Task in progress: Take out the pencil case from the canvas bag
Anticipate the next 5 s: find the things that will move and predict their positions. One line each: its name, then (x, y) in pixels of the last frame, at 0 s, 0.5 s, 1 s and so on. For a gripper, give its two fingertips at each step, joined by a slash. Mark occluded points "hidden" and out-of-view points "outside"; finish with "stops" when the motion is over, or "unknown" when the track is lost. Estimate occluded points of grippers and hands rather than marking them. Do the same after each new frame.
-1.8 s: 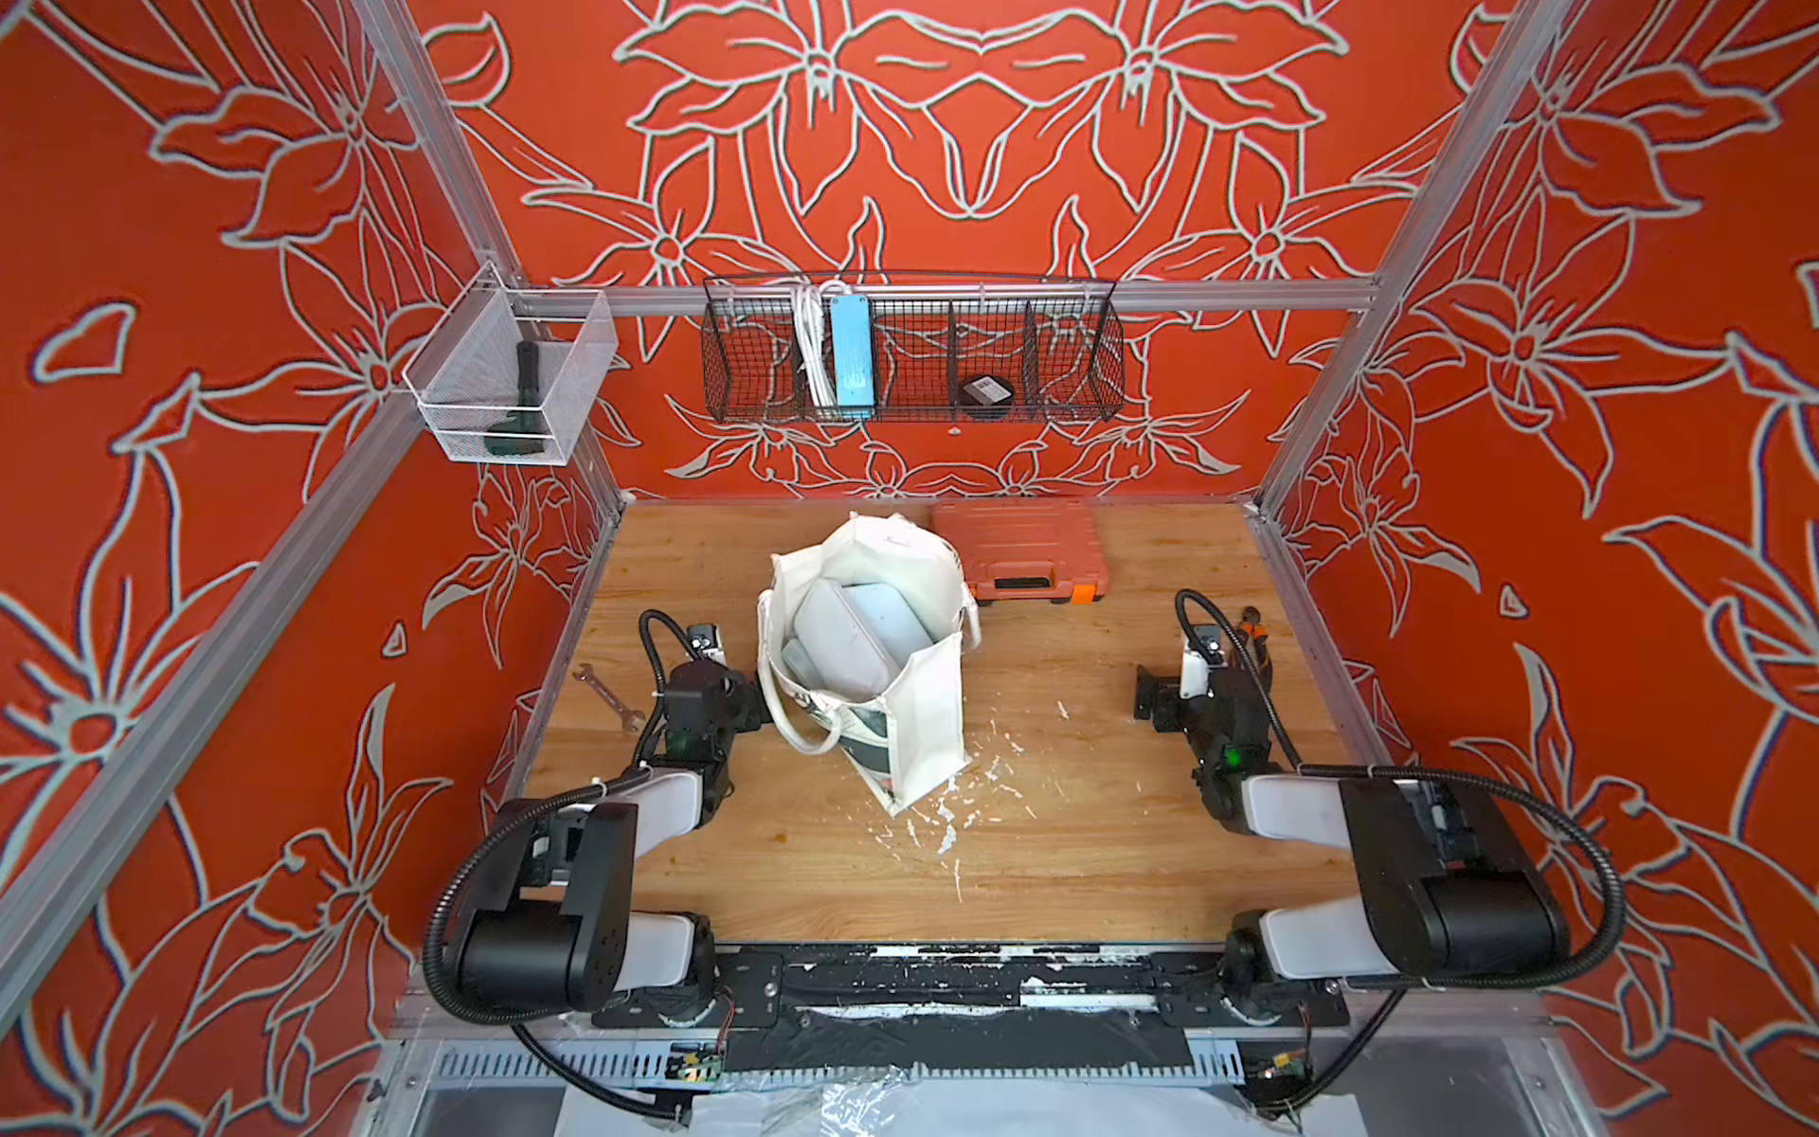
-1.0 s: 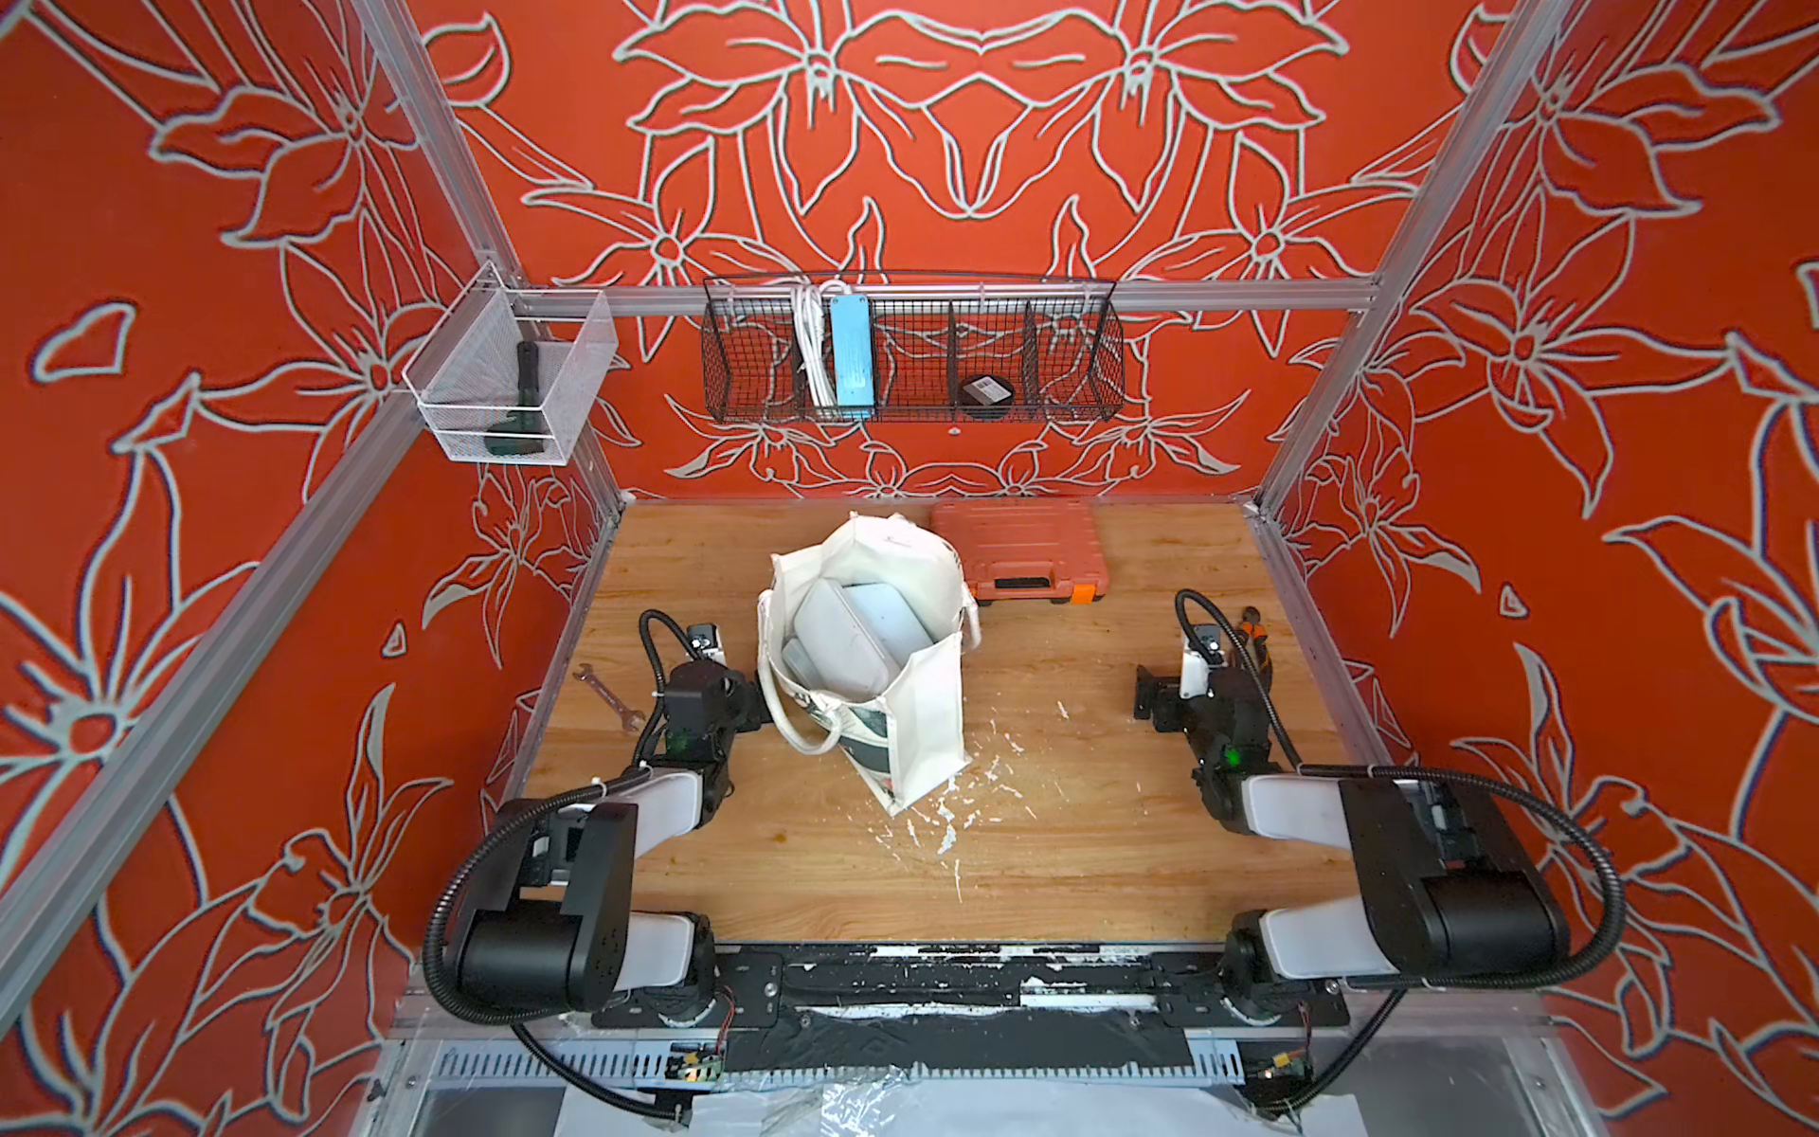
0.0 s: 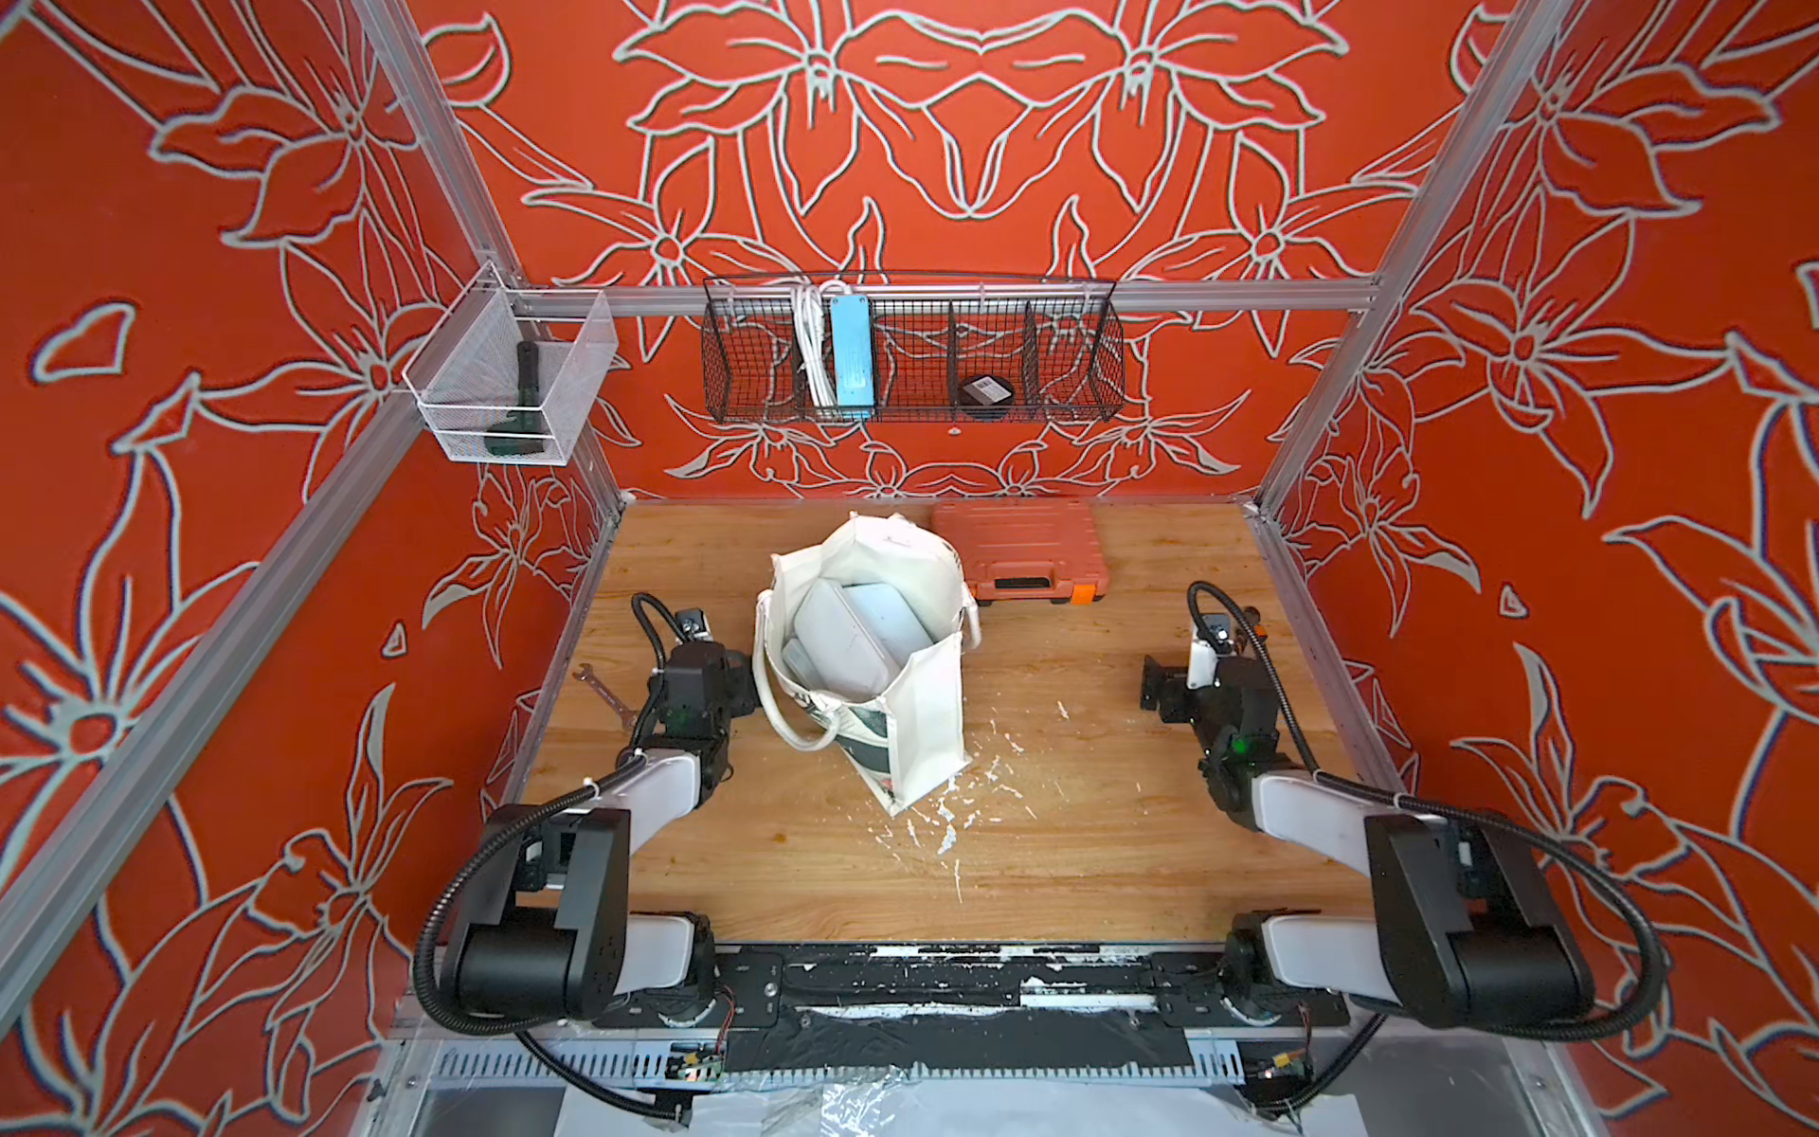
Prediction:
cream canvas tote bag: (870, 659) (870, 659) (870, 659) (870, 659) (870, 659) (870, 659) (870, 659) (865, 658) (849, 640) (839, 626) (835, 622)
translucent white pencil case: (844, 642) (844, 642) (844, 642) (844, 642) (844, 642) (844, 642) (844, 642) (839, 639) (829, 615) (823, 596) (820, 589)
light blue pencil case: (884, 631) (884, 631) (884, 631) (884, 631) (884, 631) (884, 631) (884, 631) (880, 629) (873, 613) (868, 600) (866, 596)
robot's left gripper: (678, 665)/(745, 654) (638, 641)/(707, 621) (576, 610)/(650, 584) (601, 622)/(677, 595) (636, 619)/(709, 589) (704, 632)/(773, 607) (741, 640)/(797, 629) (761, 633)/(762, 633) (752, 586)/(752, 586) (701, 521)/(762, 515) (686, 563)/(762, 554)
robot's right gripper: (1148, 657)/(1216, 655) (1166, 638)/(1238, 645) (1170, 674)/(1239, 695) (1161, 692)/(1223, 723) (1158, 695)/(1221, 730) (1157, 726)/(1218, 764) stops

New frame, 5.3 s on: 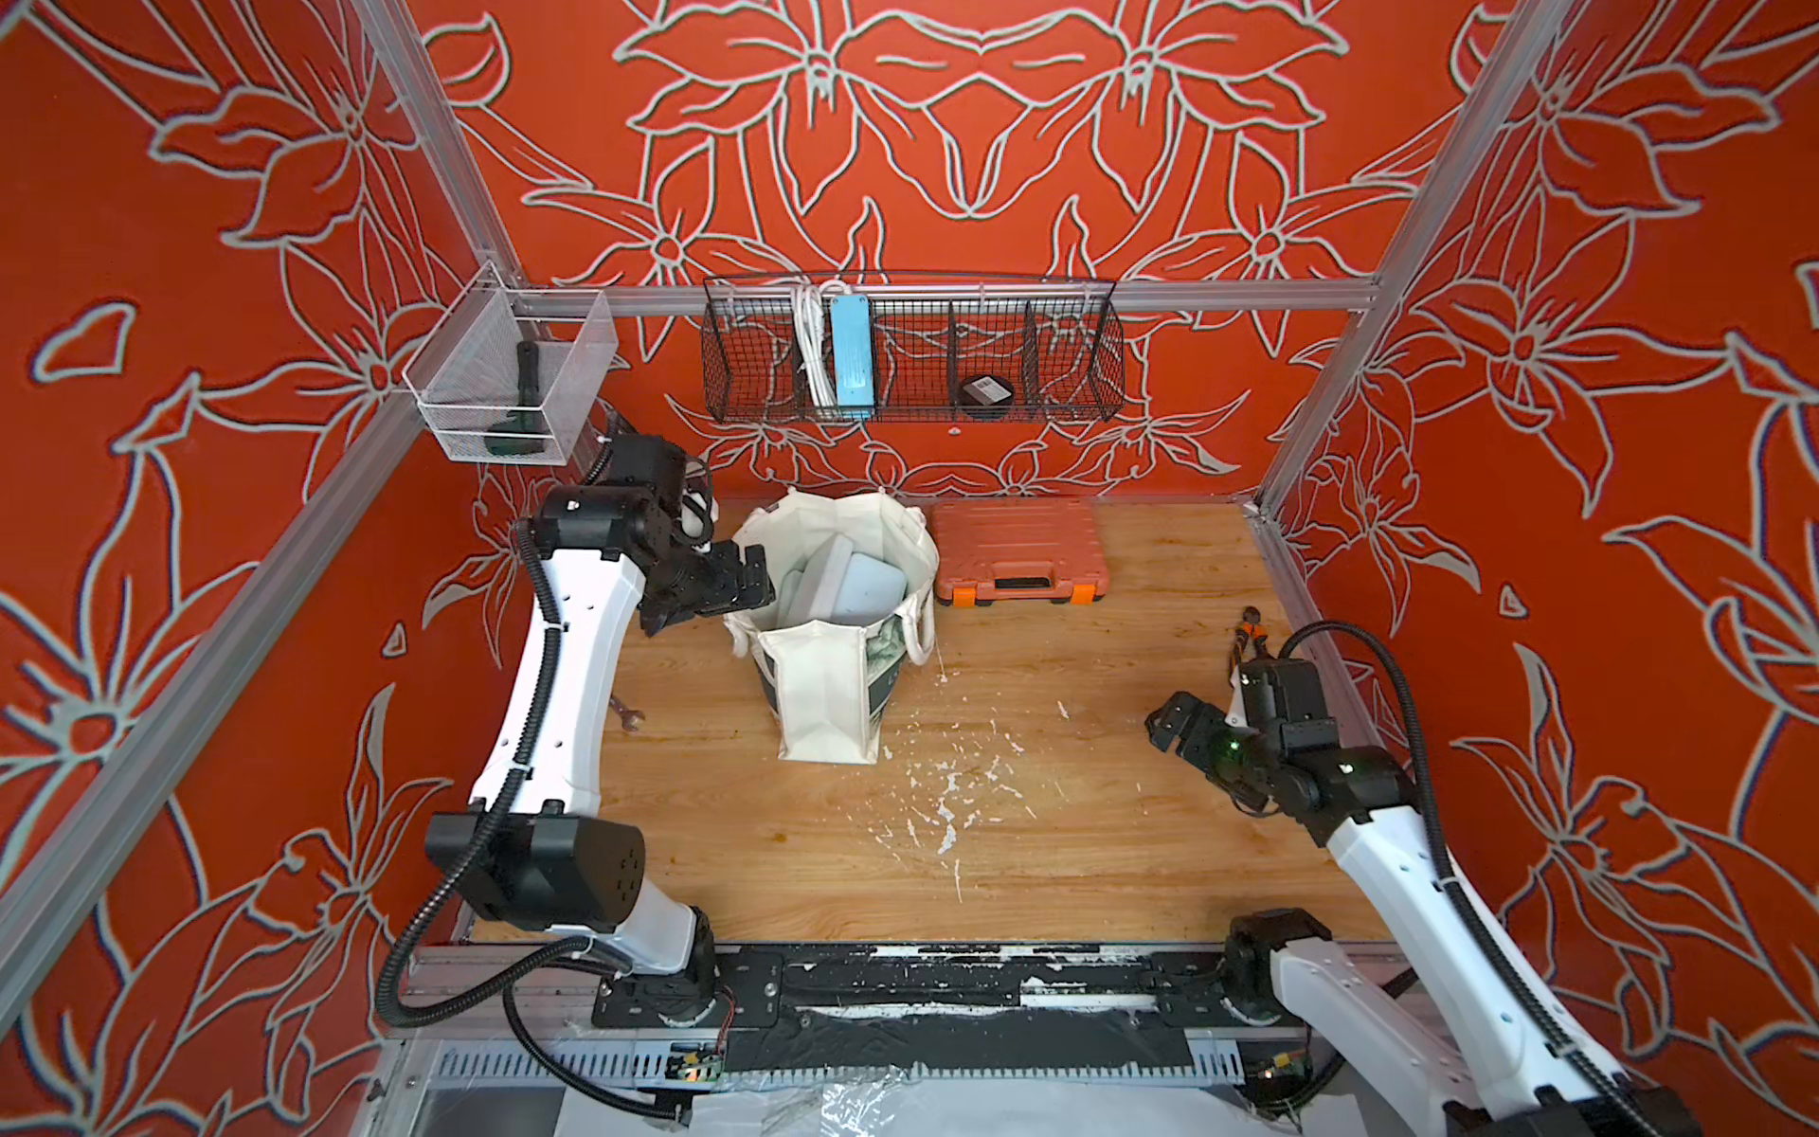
cream canvas tote bag: (833, 620) (831, 619) (828, 617) (821, 617) (804, 617) (810, 620) (817, 645) (823, 670) (837, 690) (855, 699) (855, 700)
translucent white pencil case: (819, 586) (820, 584) (821, 583) (816, 584) (801, 588) (804, 600) (823, 629) (842, 659) (855, 683) (858, 697) (857, 701)
light blue pencil case: (864, 594) (862, 593) (860, 592) (852, 596) (836, 608) (836, 623) hidden hidden hidden hidden hidden
robot's left gripper: (701, 600)/(774, 588) (712, 634)/(767, 620) (734, 623)/(745, 620) (737, 621)/(740, 620) (715, 599)/(718, 599) (730, 591)/(733, 591) (749, 607)/(752, 608) (771, 629)/(774, 630) (786, 664)/(788, 665) (791, 671)/(794, 673) (791, 681)/(793, 683)
robot's right gripper: (1146, 721)/(1206, 759) (1148, 720)/(1208, 760) (1146, 721)/(1206, 760) (1134, 726)/(1195, 762) (1099, 734)/(1162, 759) (1053, 719)/(1112, 735) (959, 709)/(1019, 708) (850, 724)/(912, 716) (839, 715)/(897, 727) (819, 707)/(863, 733) (816, 696)/(851, 721)

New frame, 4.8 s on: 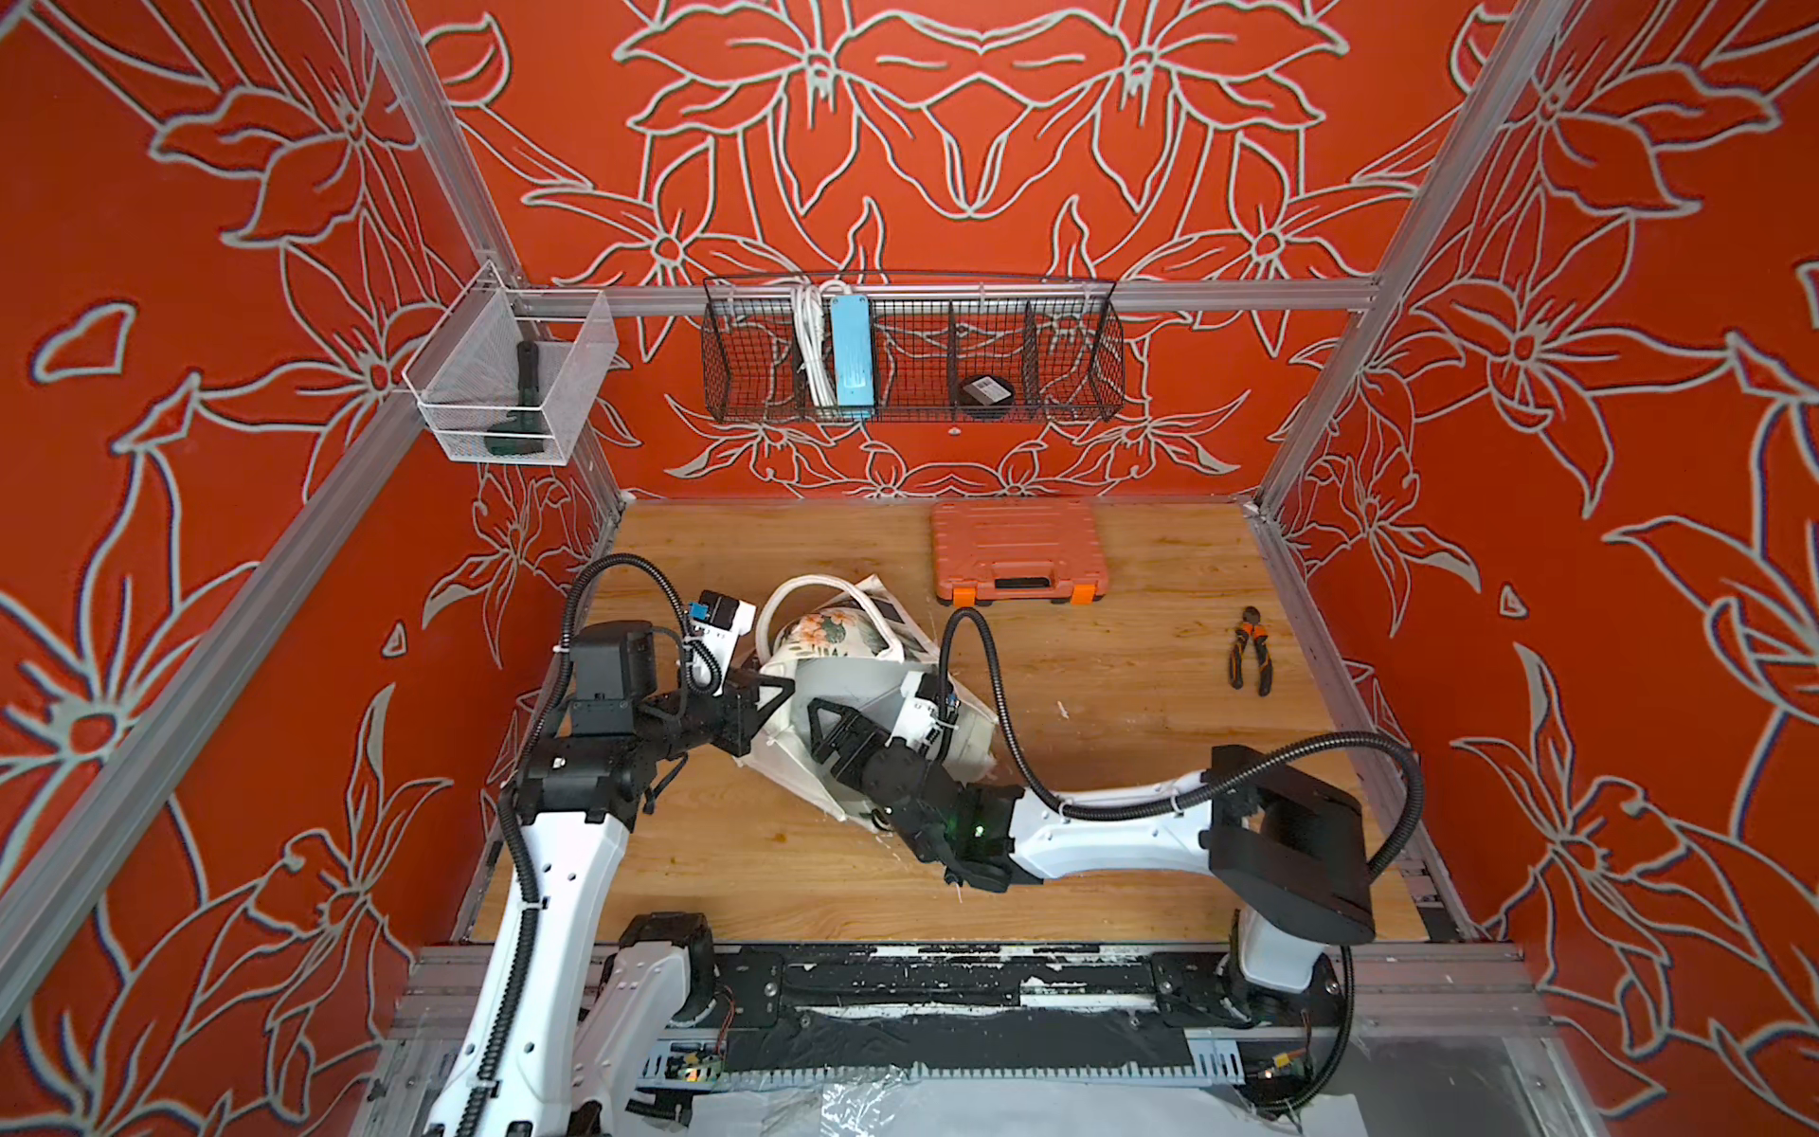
cream canvas tote bag: (858, 702) (851, 698) (843, 693) (838, 689) (837, 685) (834, 682) stops
translucent white pencil case: (858, 702) (855, 699) (852, 696) (850, 692) (850, 686) (852, 680) (855, 675) (859, 674) (873, 674) (892, 668) (921, 658)
robot's right gripper: (811, 704)/(849, 730) (836, 681)/(869, 708) (836, 668)/(863, 695) (812, 685)/(836, 711) (795, 692)/(808, 707) (821, 696)/(836, 707) (848, 698)/(863, 707) (859, 706)/(872, 711) (879, 715)/(891, 718) (904, 709)/(916, 711) (930, 703)/(942, 704)

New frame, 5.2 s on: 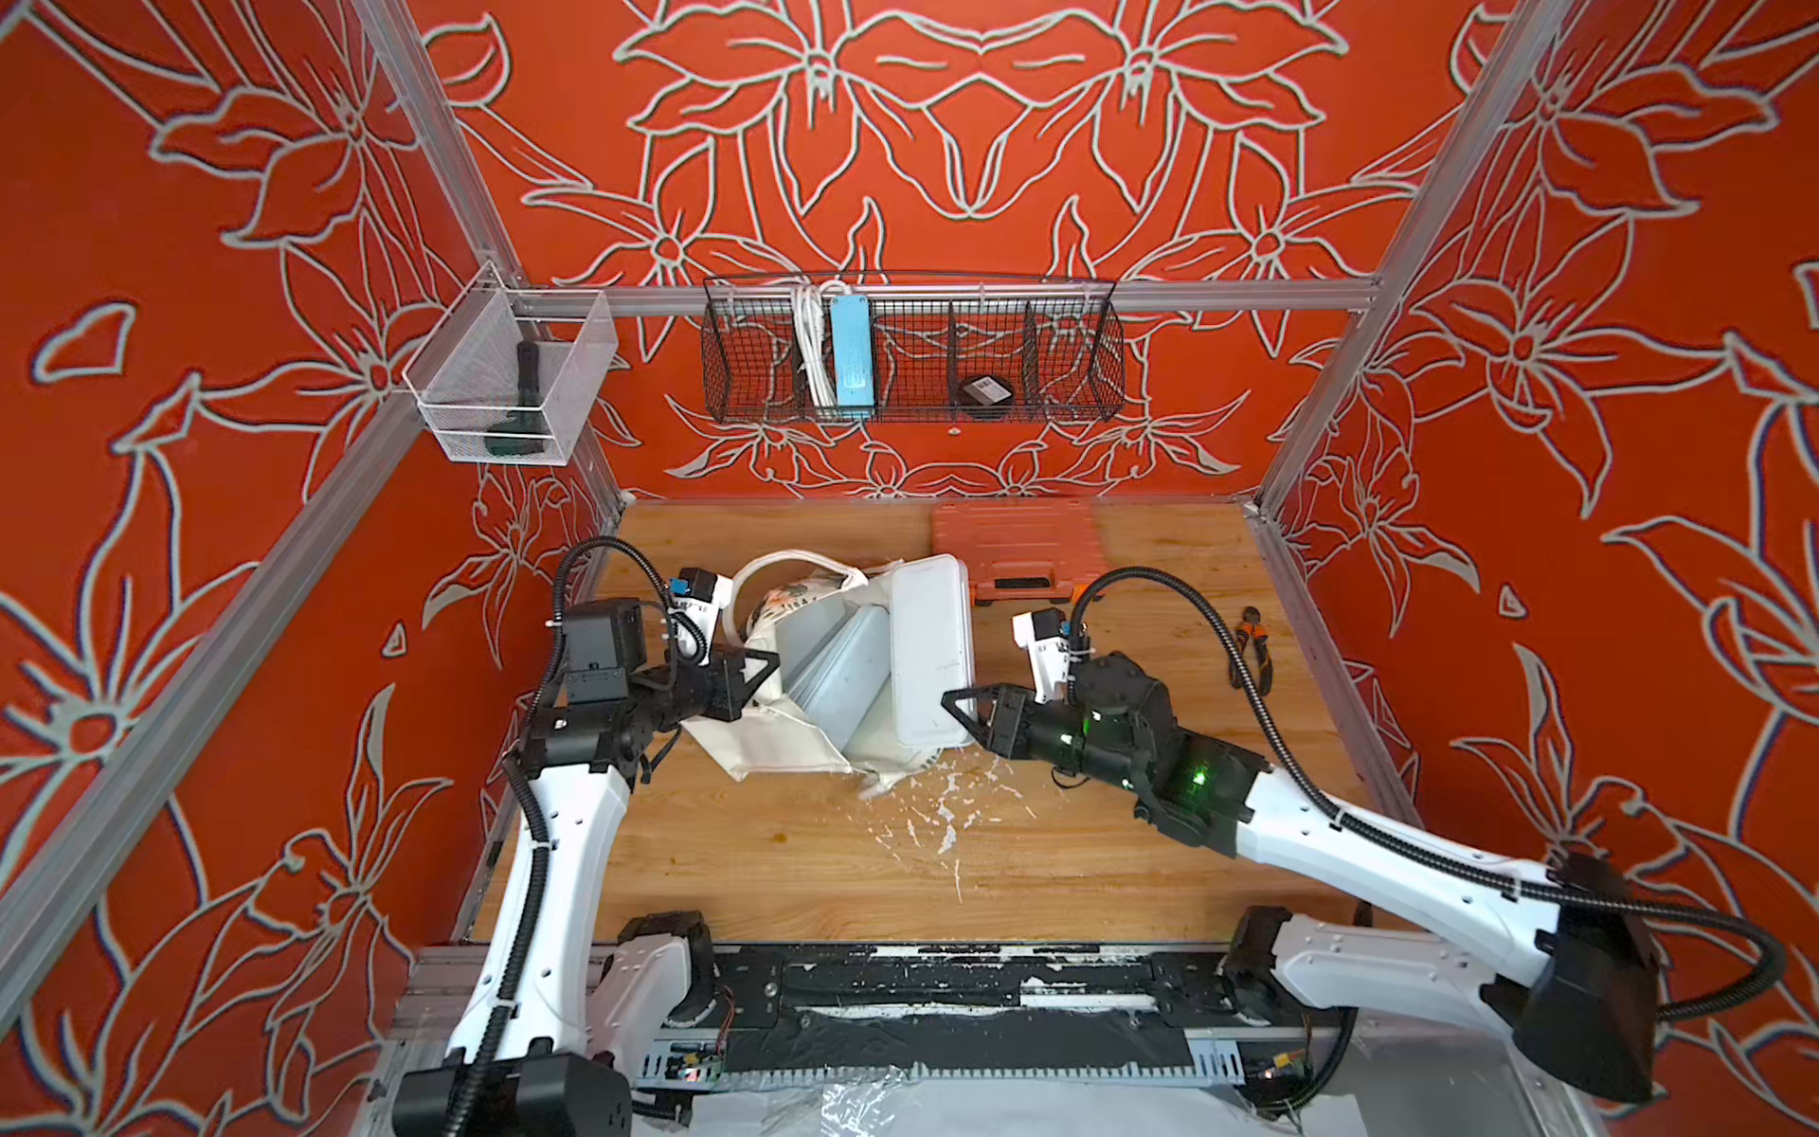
translucent white pencil case: (932, 654) (961, 640) (989, 625) (1037, 619) (1080, 620) (1116, 626) (1140, 634) (1154, 643) (1163, 648) (1161, 646) (1141, 637)
robot's right gripper: (944, 699)/(955, 701) (970, 684)/(982, 685) (992, 676)/(1004, 679) (1038, 663)/(1051, 667) (1077, 663)/(1091, 670) (1111, 658)/(1124, 668) (1137, 668)/(1149, 681) (1151, 665)/(1161, 680) (1146, 661)/(1154, 676) (1144, 654)/(1151, 671) (1120, 641)/(1131, 669)

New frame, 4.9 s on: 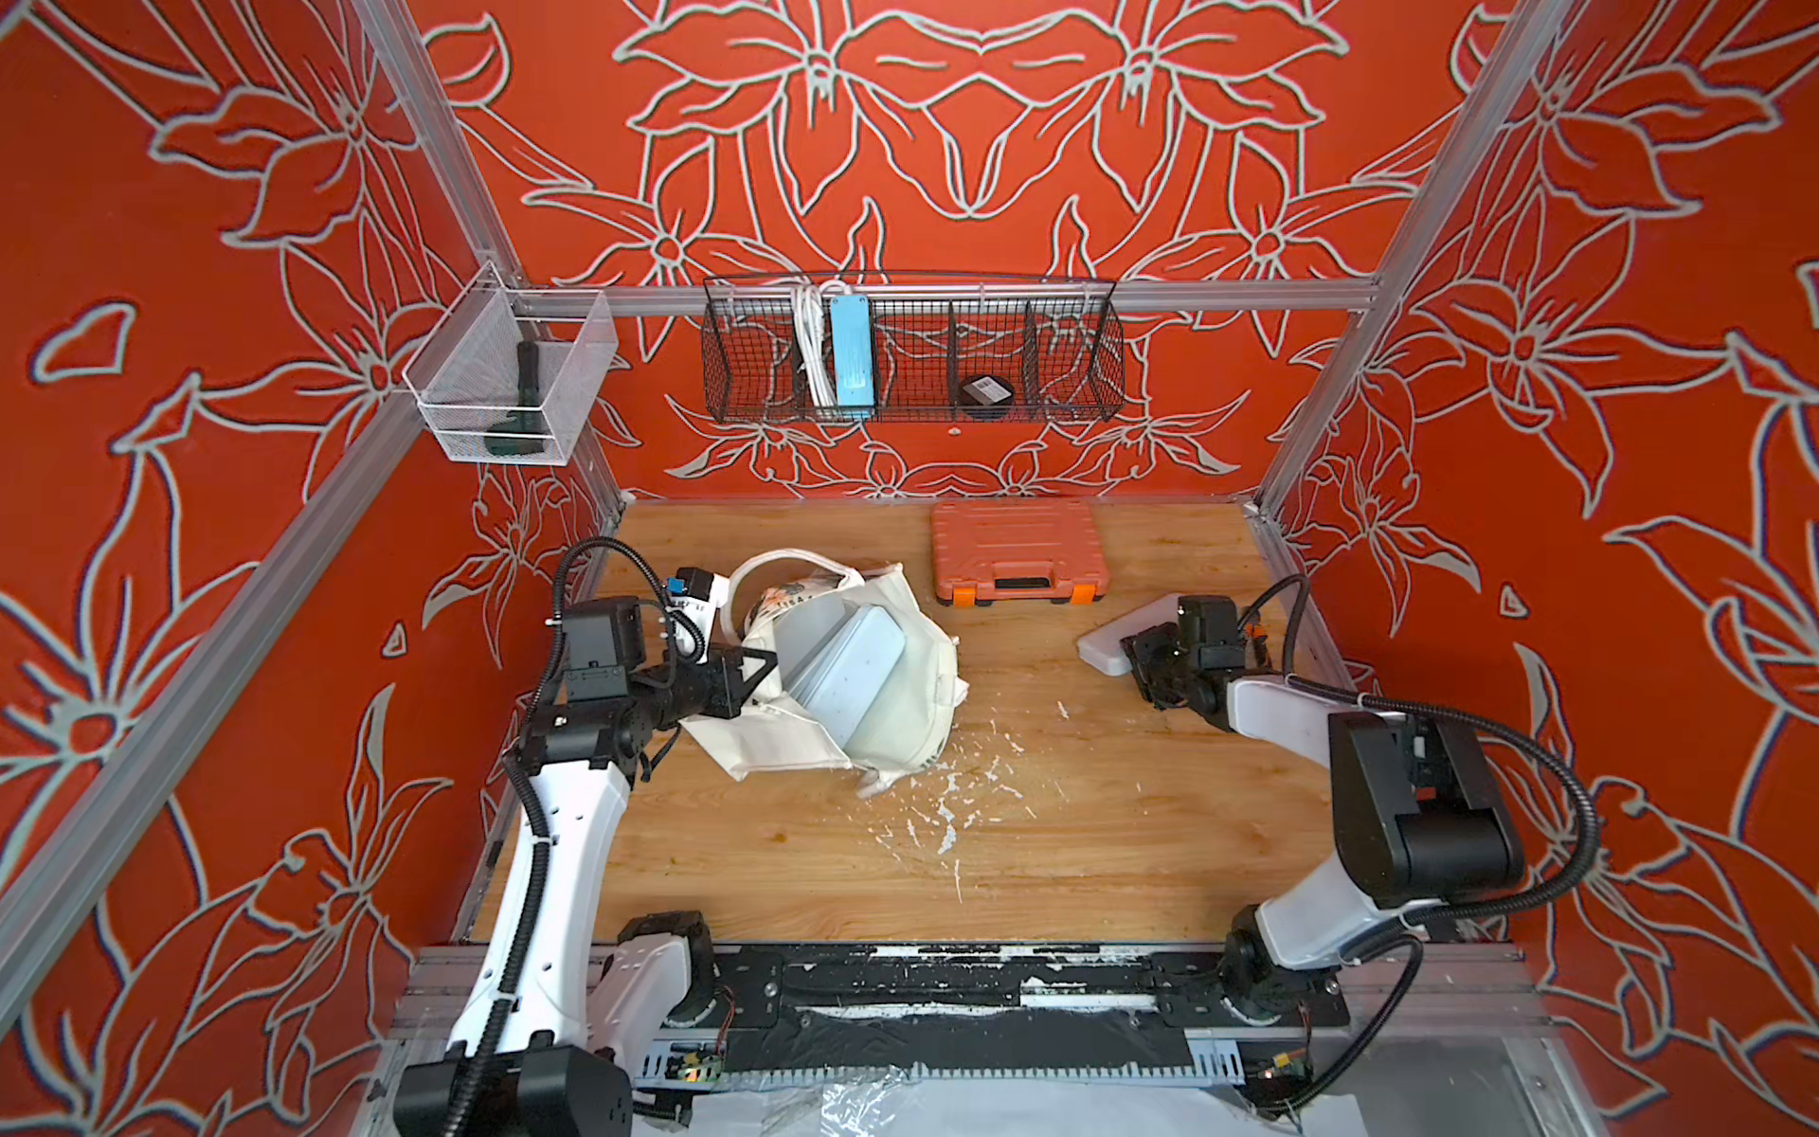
robot's right gripper: (1123, 637)/(1132, 661) (1112, 639)/(1129, 680) (1101, 638)/(1131, 691) (1086, 653)/(1122, 701) (1051, 652)/(1091, 691) (991, 666)/(1038, 694) (914, 681)/(966, 693) (852, 699)/(906, 703) (840, 705)/(894, 717) stops

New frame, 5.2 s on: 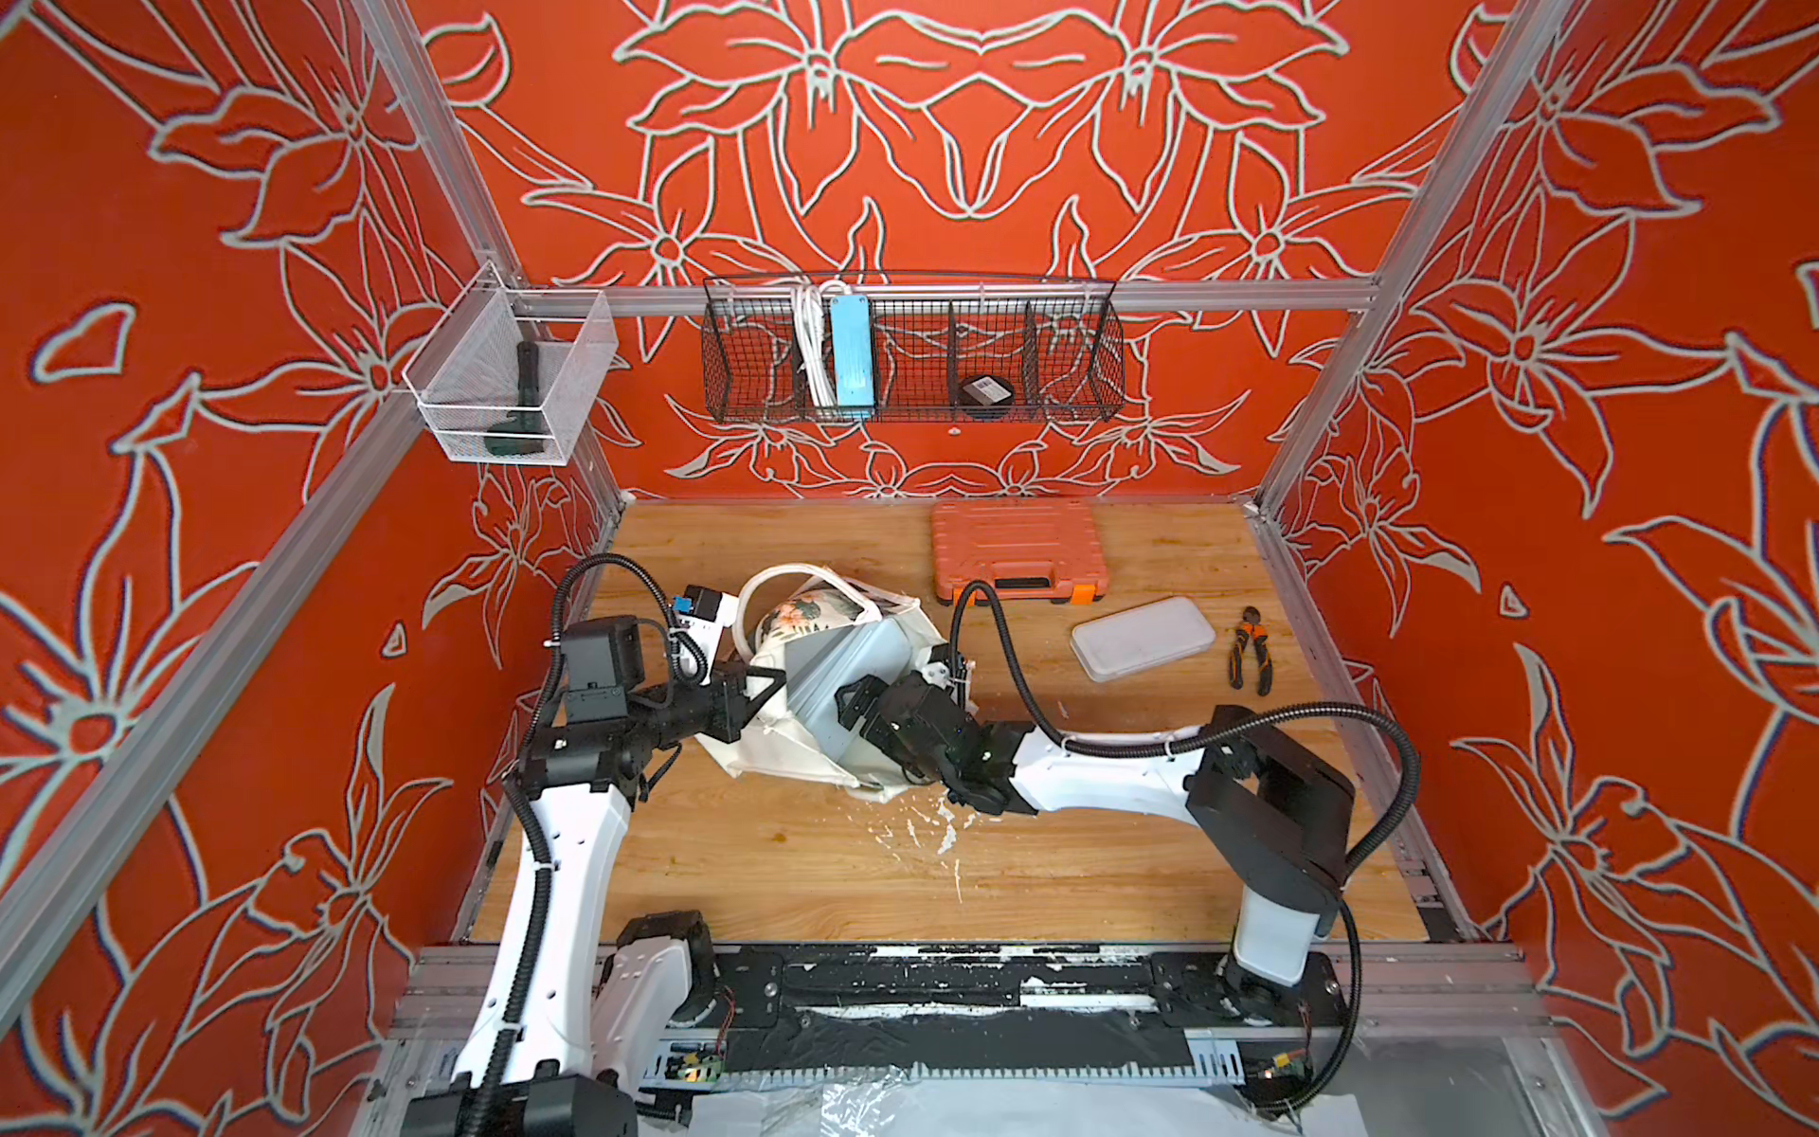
robot's right gripper: (836, 693)/(882, 727) (826, 683)/(869, 719) (819, 683)/(859, 720) (875, 700)/(915, 732) (867, 697)/(908, 727) stops

